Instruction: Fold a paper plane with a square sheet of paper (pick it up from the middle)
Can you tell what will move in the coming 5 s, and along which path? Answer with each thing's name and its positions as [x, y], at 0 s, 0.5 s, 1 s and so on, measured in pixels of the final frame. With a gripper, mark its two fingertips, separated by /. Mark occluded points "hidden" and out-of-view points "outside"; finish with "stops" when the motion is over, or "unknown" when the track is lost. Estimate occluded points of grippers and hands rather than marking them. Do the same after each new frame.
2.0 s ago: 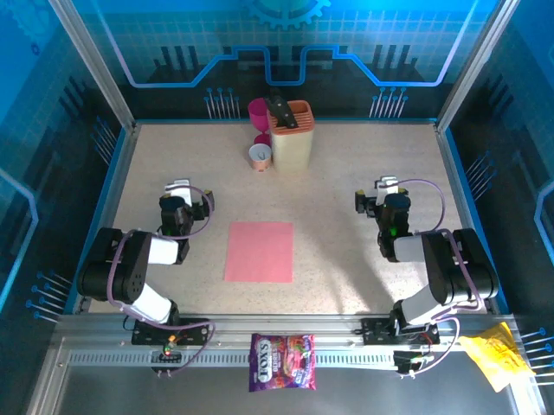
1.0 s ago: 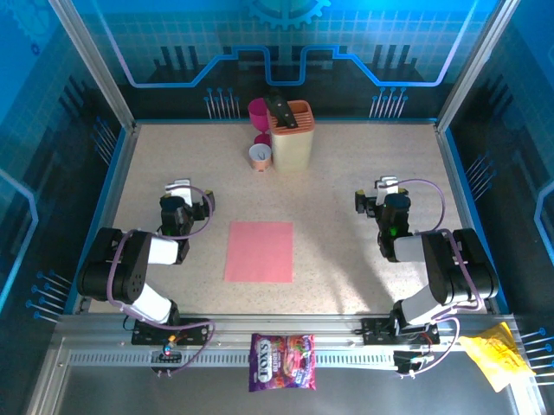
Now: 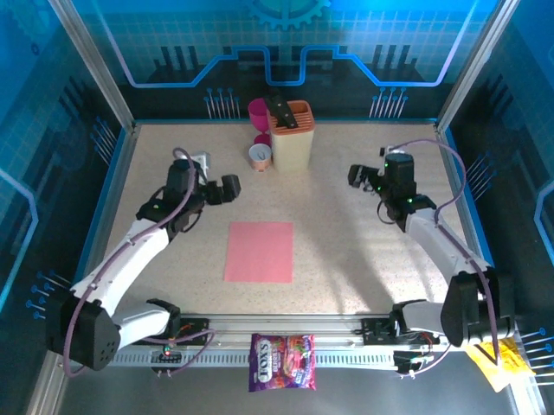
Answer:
pink square paper sheet: [260, 252] [260, 252] [260, 252] [260, 252] [260, 252] [259, 252] [260, 251] [281, 236] [293, 240] [293, 242] [286, 244]
robot's left gripper: [204, 185]/[234, 181] [225, 237]/[255, 233] [243, 247]/[274, 246] [245, 247]/[275, 248] [243, 250]/[274, 250] [247, 252]/[275, 252] [251, 250]/[268, 250] [270, 233]/[281, 232] [288, 242]/[298, 239] [280, 244]/[292, 240] [265, 244]/[285, 241]
robot's right gripper: [356, 170]/[385, 175] [320, 215]/[350, 213] [324, 232]/[355, 230] [327, 232]/[357, 232] [327, 232]/[356, 232] [329, 233]/[359, 233] [329, 234]/[358, 235] [330, 233]/[359, 235] [334, 230]/[363, 234] [326, 237]/[353, 239] [317, 239]/[342, 242]

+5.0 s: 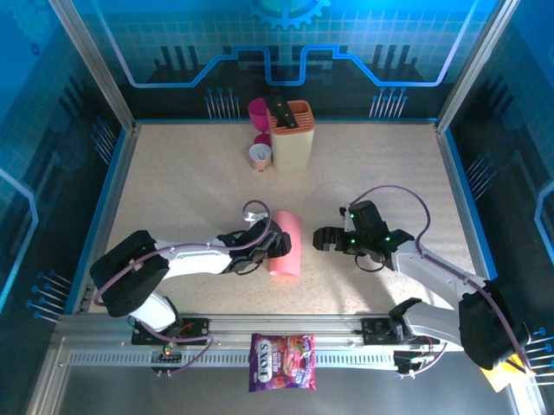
robot's left gripper: [265, 244]/[285, 241] [257, 240]/[277, 238] [255, 242]/[276, 242] [260, 241]/[280, 241] [259, 243]/[280, 243] [260, 244]/[280, 242] [259, 244]/[280, 242] [259, 244]/[280, 242] [258, 243]/[281, 242] [272, 234]/[278, 233] [275, 241]/[279, 241]
robot's right gripper: [316, 239]/[342, 242] [307, 239]/[331, 242] [305, 241]/[318, 243] [306, 239]/[308, 240] [301, 238]/[302, 238] [299, 236]/[300, 237] [295, 243]/[295, 243] [291, 244]/[291, 244] stops

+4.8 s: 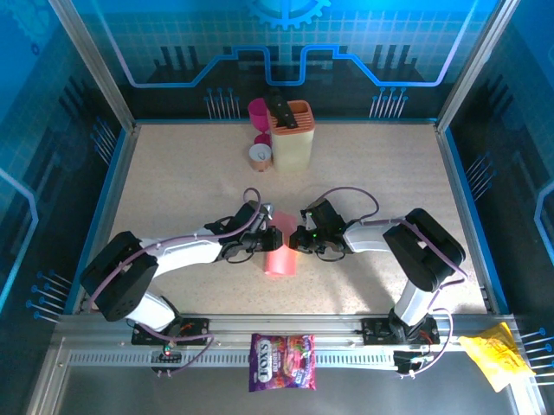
robot's left gripper: [276, 240]/[281, 239] [270, 248]/[273, 248] [267, 239]/[272, 239] [268, 236]/[270, 236] [270, 223]/[273, 223] [268, 227]/[270, 227] [269, 212]/[271, 212] [267, 215]/[268, 215] [267, 213]/[269, 213] [266, 255]/[268, 255] [263, 261]/[265, 261]

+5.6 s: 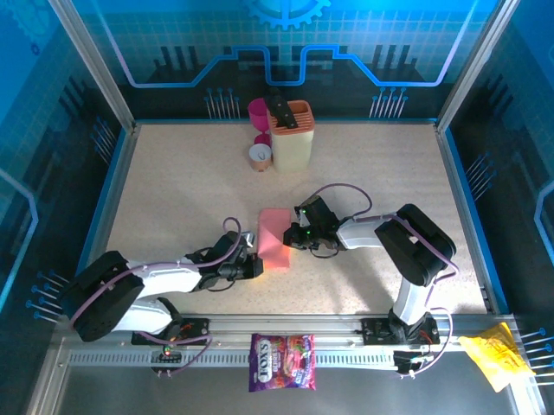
robot's left gripper: [261, 267]/[262, 266] [262, 237]/[263, 237] [267, 218]/[267, 218] stops
robot's right gripper: [286, 244]/[286, 244] [286, 244]/[286, 244] [286, 244]/[286, 244] [286, 244]/[286, 244] [285, 242]/[285, 242] [280, 245]/[280, 245] [264, 243]/[264, 243] [260, 245]/[260, 245] [260, 247]/[260, 247] [259, 260]/[259, 260] [263, 282]/[263, 282]

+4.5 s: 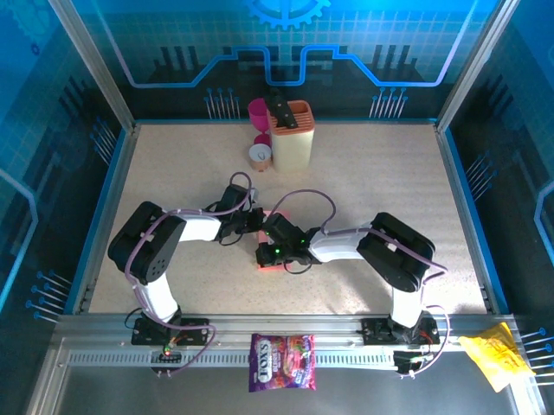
robot's left gripper: [265, 222]/[265, 221] [268, 222]/[268, 222] [268, 221]/[268, 221] [268, 221]/[268, 221] [268, 219]/[269, 219] [264, 212]/[266, 211] [261, 198]/[264, 197] [257, 197]/[261, 195] [264, 209]/[267, 209] stops
robot's right gripper: [259, 260]/[259, 260] [263, 281]/[263, 281] [272, 260]/[272, 260] [264, 261]/[264, 261] [267, 262]/[267, 262] [265, 259]/[265, 259] [264, 258]/[264, 259] [263, 258]/[263, 258] [263, 258]/[263, 258] [263, 259]/[263, 259] [266, 238]/[266, 238]

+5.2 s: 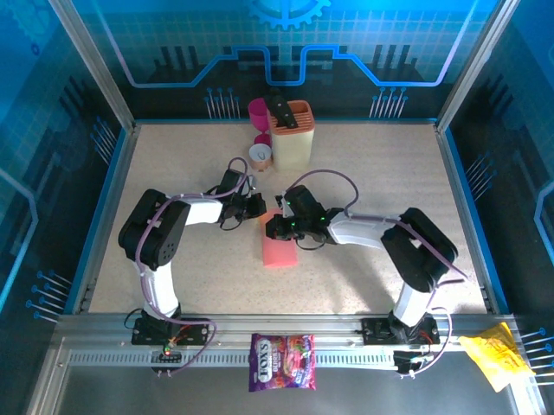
robot's left gripper: [264, 209]/[265, 209] [265, 209]/[265, 209] [265, 209]/[265, 209] [270, 213]/[270, 213] [270, 213]/[271, 213] [270, 213]/[271, 213] [271, 212]/[272, 212] [271, 211]/[272, 211] [271, 211]/[272, 211] [270, 199]/[275, 197] [277, 219]/[280, 218]
robot's right gripper: [266, 232]/[267, 232] [258, 228]/[258, 228] [262, 233]/[262, 233] [261, 232]/[261, 232] [262, 240]/[262, 240] [264, 251]/[264, 251] [257, 280]/[257, 280] [286, 271]/[286, 271] [277, 251]/[277, 251] [303, 248]/[304, 248] [305, 256]/[312, 258]

